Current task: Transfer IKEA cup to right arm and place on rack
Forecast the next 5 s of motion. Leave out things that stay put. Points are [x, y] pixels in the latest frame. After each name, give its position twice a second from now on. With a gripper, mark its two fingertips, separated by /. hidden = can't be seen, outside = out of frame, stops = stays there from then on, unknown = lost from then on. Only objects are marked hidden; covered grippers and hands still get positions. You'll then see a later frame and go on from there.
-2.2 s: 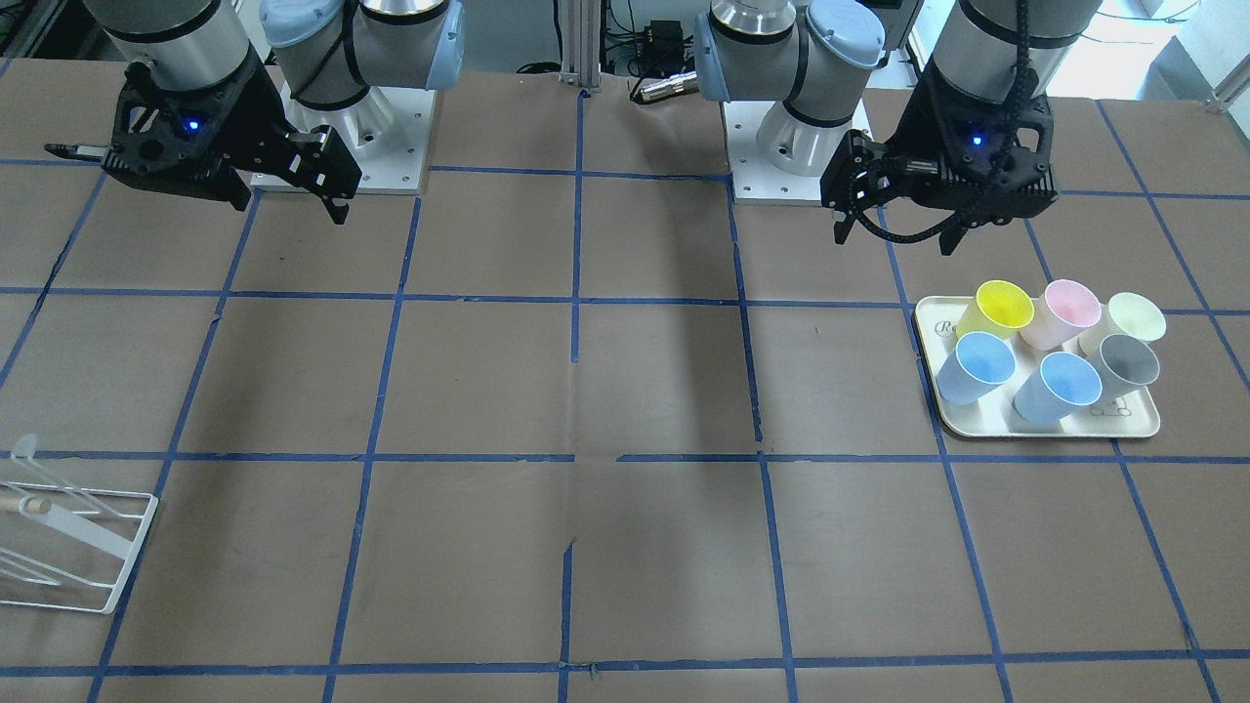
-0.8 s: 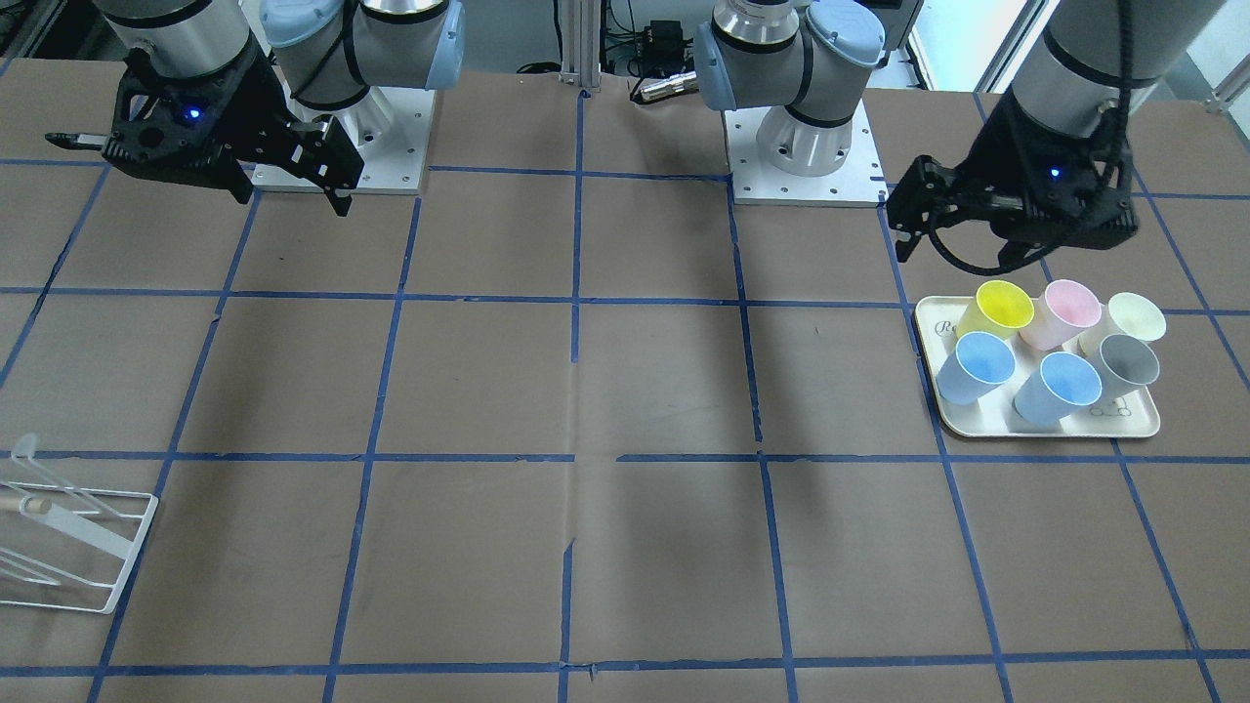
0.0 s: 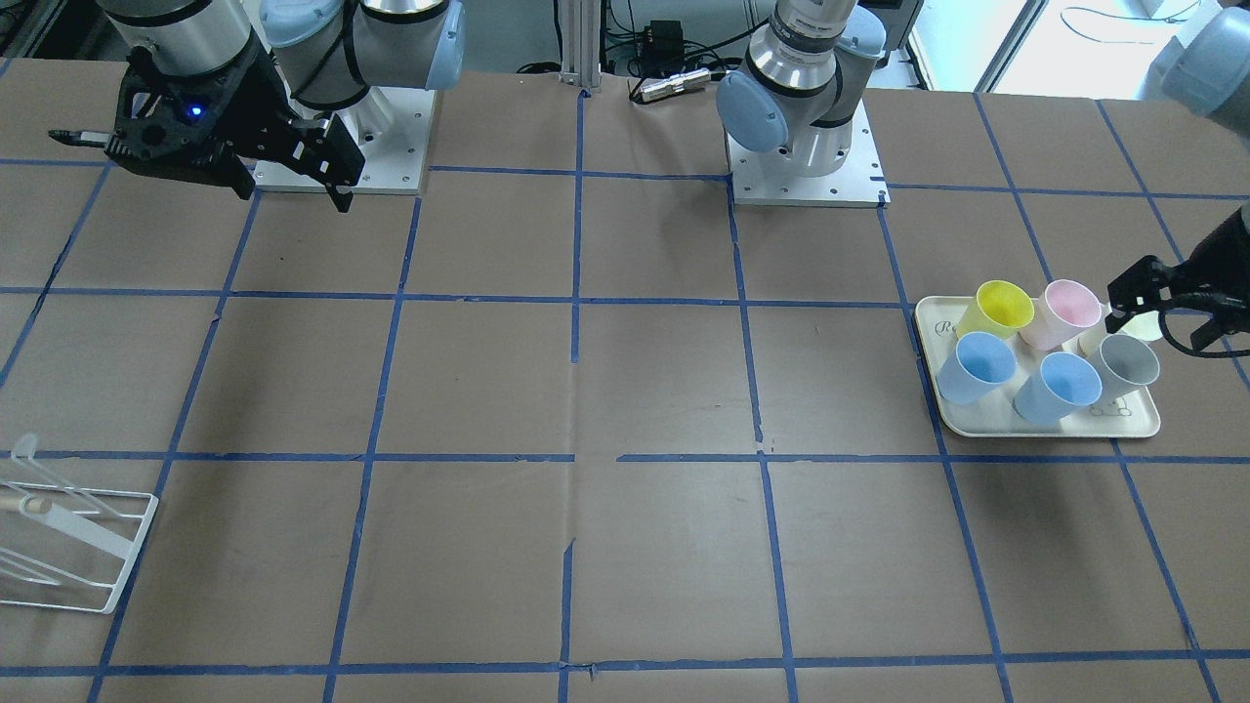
grey plastic cup: [1121, 369] [1121, 369] [1121, 369] [1123, 374] [1126, 378] [1136, 371] [1133, 370] [1126, 371] [1013, 395] [911, 346] [812, 281]
robot's left gripper: [1188, 343]/[1109, 328] [1221, 360]/[1148, 344] [1193, 387]/[1129, 379] [1176, 393]/[1119, 386] [1155, 388]/[1141, 387] [1161, 377]/[1158, 377] [1195, 365]/[1192, 364] [1154, 380]/[1151, 379] [1036, 413]/[1034, 411] [953, 392]/[953, 388] [786, 302]/[786, 298]
robot's right gripper: [341, 205]/[253, 192] [341, 205]/[253, 192] [341, 204]/[254, 191] [341, 204]/[254, 191] [341, 205]/[254, 192] [339, 207]/[252, 194] [393, 223]/[337, 201] [429, 206]/[425, 172] [454, 171]/[474, 114] [534, 161]/[540, 92] [545, 194]/[553, 114]

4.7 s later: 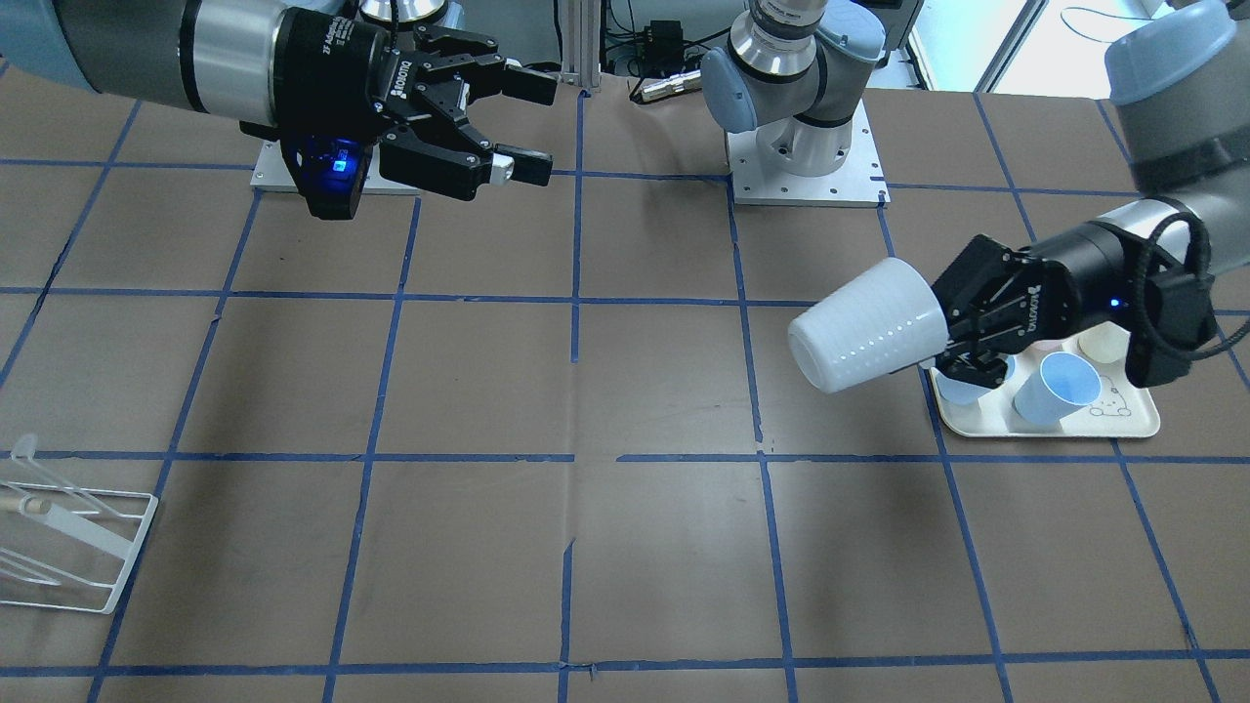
grey plastic cup: [869, 324] [770, 250] [672, 175] [623, 138] [622, 137] [621, 137] [621, 146] [614, 155] [579, 171] [494, 209] [408, 246]
robot's left gripper: [878, 361]/[877, 357] [728, 258]/[728, 254] [647, 198]/[647, 193] [633, 179]/[633, 175] [630, 176]/[630, 172] [630, 176]/[629, 170] [637, 206]/[637, 134] [647, 216]/[648, 116] [654, 217]/[655, 118] [662, 219]/[662, 122] [691, 242]/[664, 164]
robot's right gripper: [543, 175]/[549, 101] [543, 212]/[552, 129] [540, 238]/[552, 148] [541, 230]/[554, 138] [561, 207]/[571, 116] [574, 190]/[581, 120] [574, 191]/[581, 125] [563, 202]/[572, 136] [514, 201]/[531, 134] [422, 211]/[455, 146] [341, 244]/[380, 200]

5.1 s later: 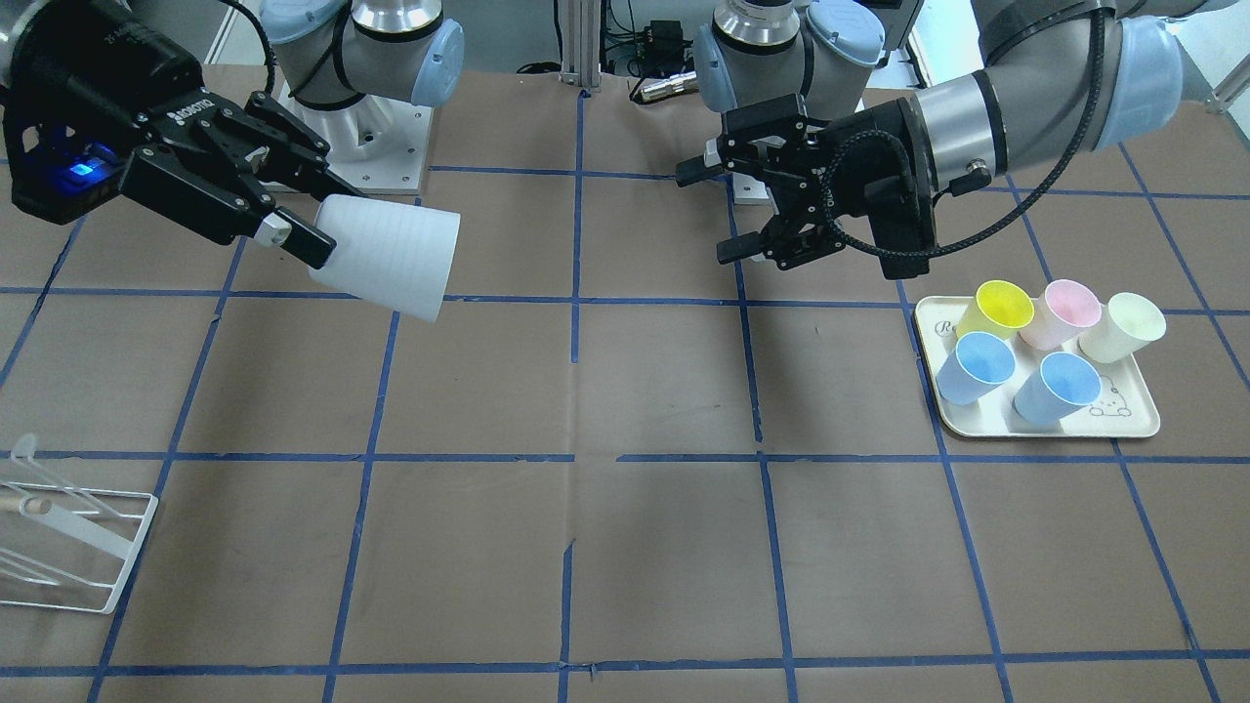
grey plastic cup: [387, 256] [266, 315] [133, 377] hidden hidden hidden hidden hidden hidden hidden hidden
robot's left gripper: [713, 253]/[676, 183] [829, 311]/[760, 273] [894, 312]/[807, 287] [890, 297]/[794, 284] [879, 289]/[782, 279] [895, 276]/[797, 267] stops
robot's right gripper: [329, 259]/[362, 221] [271, 305]/[256, 284] [116, 356]/[62, 334] [16, 427]/outside outside outside outside outside outside outside outside

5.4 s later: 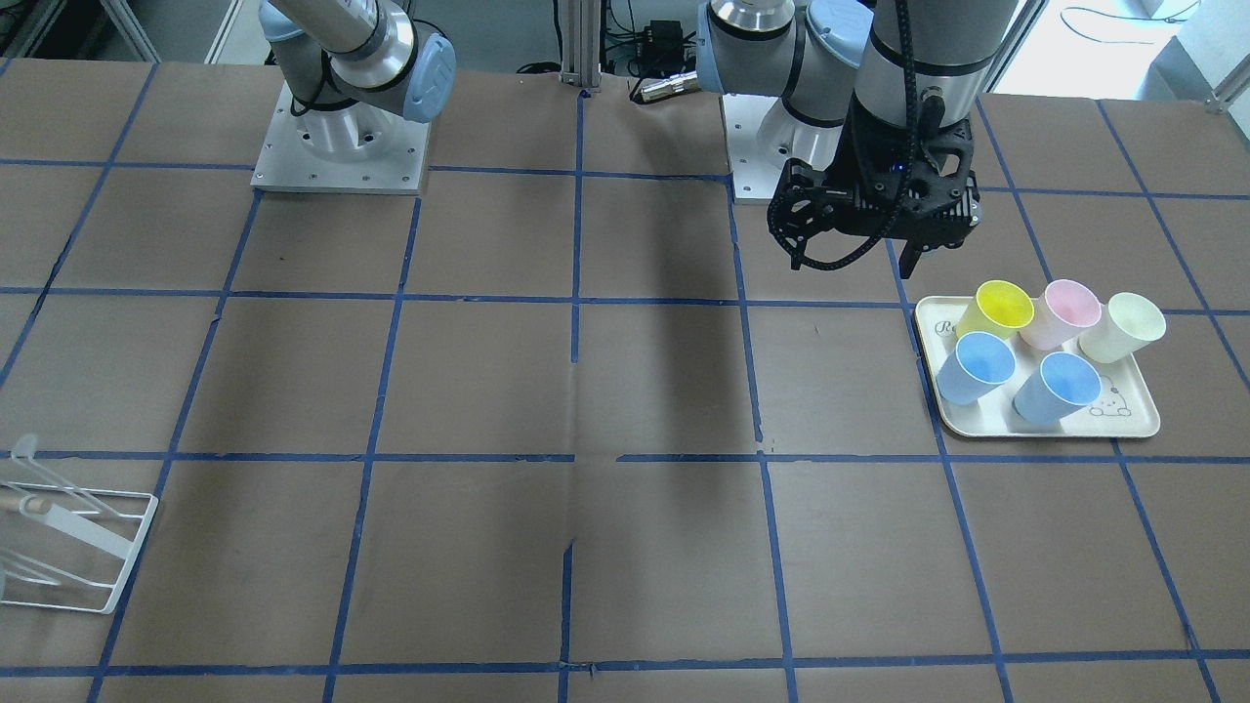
robot's right gripper: outside outside outside outside outside outside outside outside outside [187, 267]/[79, 243] [277, 227]/[181, 205]

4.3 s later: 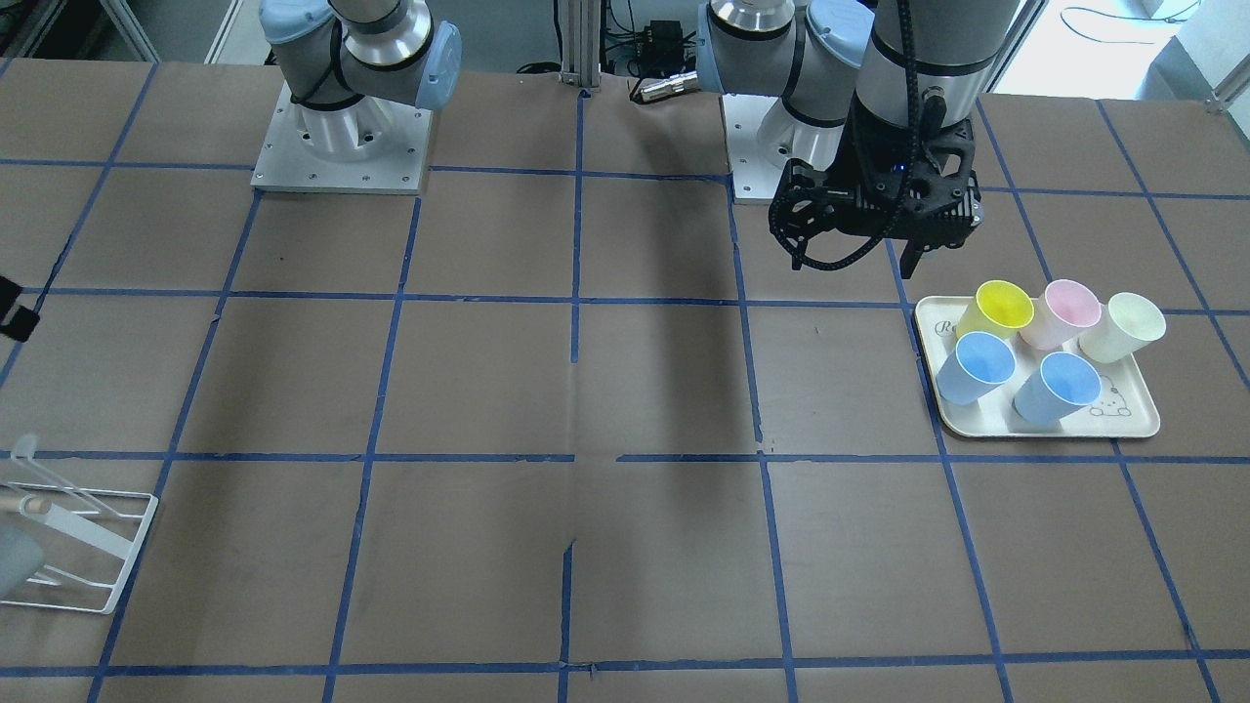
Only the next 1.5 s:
robot's left gripper: [898, 273]/[800, 265] [900, 274]/[802, 266] [910, 274]/[811, 267] [932, 268]/[833, 261]
robot's right gripper: [104, 293]/outside [252, 241]/[151, 220] [315, 215]/[221, 196] [334, 200]/[238, 188]

